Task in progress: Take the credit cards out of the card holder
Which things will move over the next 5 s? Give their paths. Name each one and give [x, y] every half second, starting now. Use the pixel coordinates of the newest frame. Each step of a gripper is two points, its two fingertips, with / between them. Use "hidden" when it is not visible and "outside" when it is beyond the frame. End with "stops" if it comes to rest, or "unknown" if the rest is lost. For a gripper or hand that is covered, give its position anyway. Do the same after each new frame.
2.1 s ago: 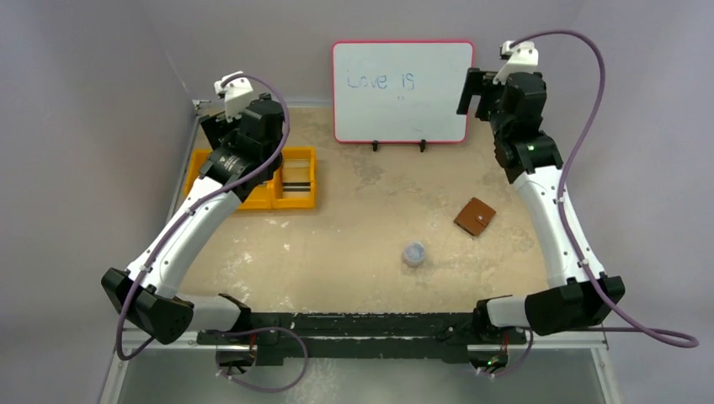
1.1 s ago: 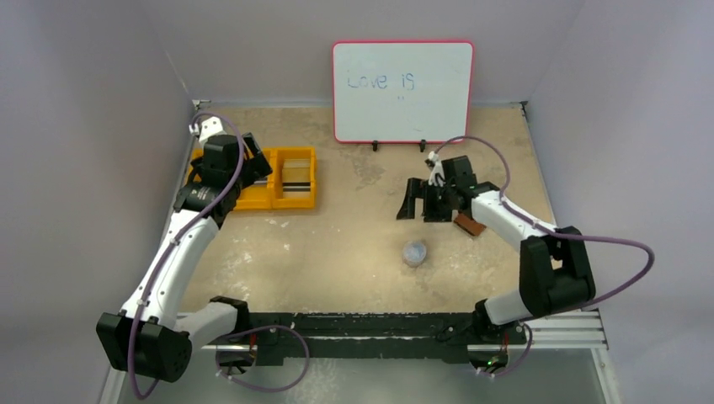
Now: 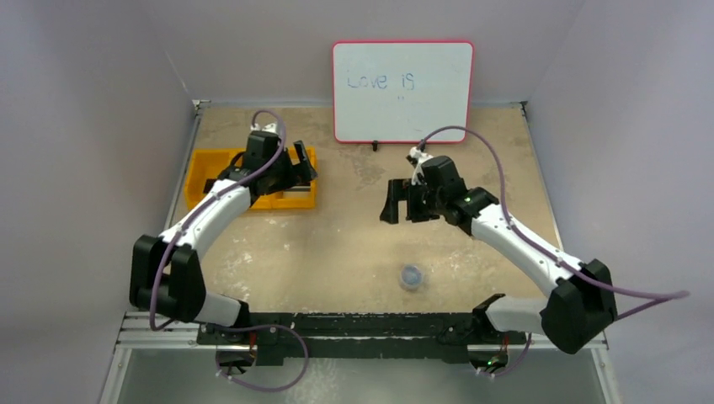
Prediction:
yellow three-compartment bin: [251, 179] [251, 179] [254, 179] [282, 181] [317, 185] [334, 187] stops
small clear round jar: [412, 276] [412, 276] [412, 276] [412, 276] [412, 276] [412, 276] [412, 276] [425, 274] [446, 272] [450, 271] [472, 276]
robot's left gripper: [288, 184]/[316, 175] [301, 178]/[327, 169] [312, 173]/[336, 165] [340, 175]/[362, 169] [376, 180]/[398, 175] [391, 182]/[412, 177] [334, 147]/[361, 137] [246, 156]/[277, 135] [246, 168]/[278, 149] [249, 169]/[281, 150] [252, 169]/[283, 150]
robot's right gripper: [383, 216]/[410, 213] [411, 187]/[444, 191] [418, 185]/[451, 191] [427, 182]/[460, 190] [462, 179]/[492, 197] [430, 198]/[457, 206] [387, 242]/[410, 241] [354, 276]/[382, 269] [395, 258]/[426, 268] [399, 253]/[429, 263] [443, 237]/[469, 258]

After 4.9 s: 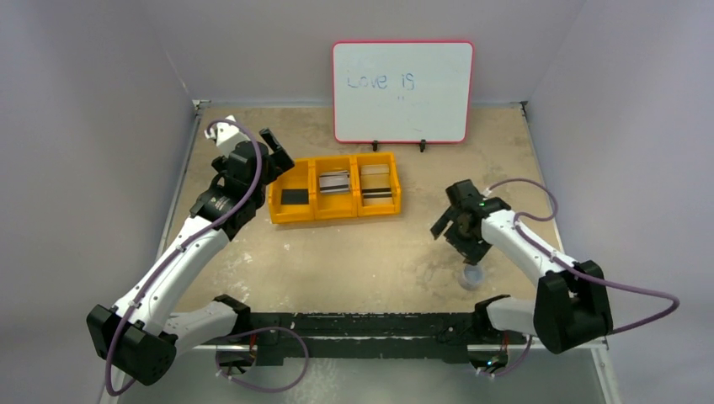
small clear round jar: [472, 276] [474, 277] [477, 279] [478, 279] [480, 279] [483, 277] [483, 277] [483, 278] [484, 279] stops
robot's right gripper: [438, 239]/[464, 259] [426, 230]/[452, 247] [442, 247]/[467, 270] [435, 252]/[461, 274] [443, 261]/[465, 286] [481, 240]/[496, 270] [475, 206]/[496, 234] [439, 241]/[461, 265] [451, 240]/[473, 266] [450, 253]/[473, 277] [464, 235]/[486, 260]

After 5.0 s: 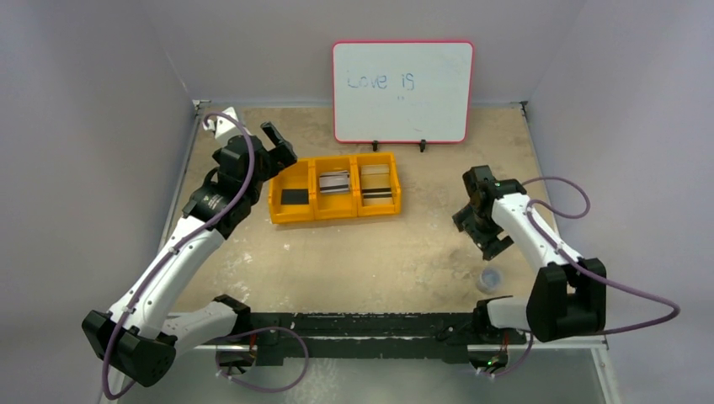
brown leather card holder: hidden [474, 217] [468, 218] [452, 223] [436, 227] [416, 235] [387, 247] [378, 251] [378, 251] [376, 253] [373, 256]
robot's left gripper: [257, 161]/[289, 144] [254, 163]/[287, 147] [252, 164]/[285, 147] [252, 164]/[285, 147] [253, 164]/[285, 147] [265, 167]/[297, 152] [296, 189]/[326, 183] [309, 217]/[337, 211] [303, 218]/[331, 210] [305, 218]/[331, 209] [324, 231]/[350, 226]
robot's right gripper: [465, 231]/[486, 256] [493, 184]/[514, 210] [478, 205]/[494, 220] [476, 210]/[481, 215] [458, 216]/[461, 218] [430, 235]/[430, 235] [393, 240]/[394, 240] [382, 232]/[394, 231] [375, 244]/[387, 241] [377, 242]/[383, 241] [375, 245]/[380, 244]

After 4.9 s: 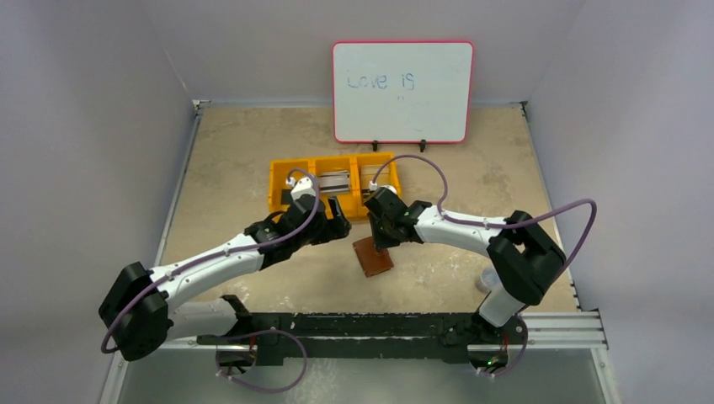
robot's left gripper: [324, 231]/[349, 225] [331, 243]/[356, 238] [337, 249]/[360, 244] [344, 254]/[365, 250] [352, 252]/[367, 250] [350, 252]/[363, 250] [350, 252]/[364, 251] [352, 251]/[365, 250] [352, 251]/[363, 250] [352, 251]/[369, 249] [358, 253]/[376, 251]
robot's right gripper: [375, 245]/[380, 244] [376, 244]/[385, 242] [375, 252]/[384, 250] [378, 250]/[380, 250] [379, 252]/[379, 252] [382, 248]/[384, 248] [376, 255]/[387, 254] [380, 254]/[386, 254] [384, 253]/[384, 253] [385, 253]/[400, 253] [385, 255]/[395, 255]

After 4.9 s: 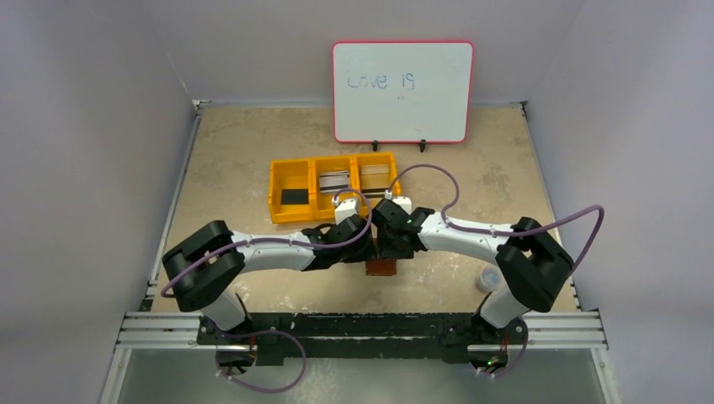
brown leather card holder: [382, 257] [380, 256] [386, 253] [396, 250] [395, 236] [379, 236] [359, 255] [374, 261] stops
robot's left gripper: [357, 253]/[375, 251] [365, 249]/[380, 248] [368, 248]/[378, 247] [363, 248]/[374, 248] [347, 249]/[361, 248] [311, 230]/[331, 224] [283, 228]/[305, 218] [322, 239]/[345, 235] [380, 240]/[399, 240] [389, 246]/[402, 246] [384, 245]/[399, 245]
robot's right gripper: [384, 256]/[398, 256] [386, 254]/[395, 255] [397, 252]/[403, 254] [412, 248]/[414, 249] [409, 232]/[410, 233] [375, 228]/[375, 228] [365, 241]/[365, 240] [402, 246]/[406, 248] [409, 249]/[413, 250] [410, 239]/[418, 242] [396, 248]/[398, 248]

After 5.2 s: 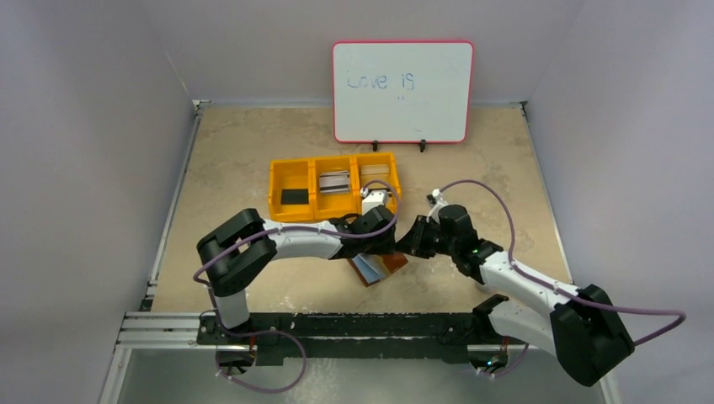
robot's left gripper: [379, 245]/[395, 245] [375, 244]/[391, 245] [370, 231]/[389, 230] [327, 254]/[349, 248] [335, 266]/[354, 260] [339, 278]/[354, 273] [347, 274]/[359, 270] [351, 260]/[358, 258] [334, 252]/[340, 250] [319, 249]/[326, 246] [317, 249]/[324, 246]
robot's right gripper: [393, 248]/[395, 248] [392, 248]/[395, 249] [394, 261]/[397, 262] [393, 260]/[396, 261] [393, 260]/[396, 260] [393, 260]/[395, 260] [392, 258]/[395, 259] [378, 246]/[394, 245] [367, 263]/[385, 255] [360, 265]/[379, 253] [365, 259]/[372, 257]

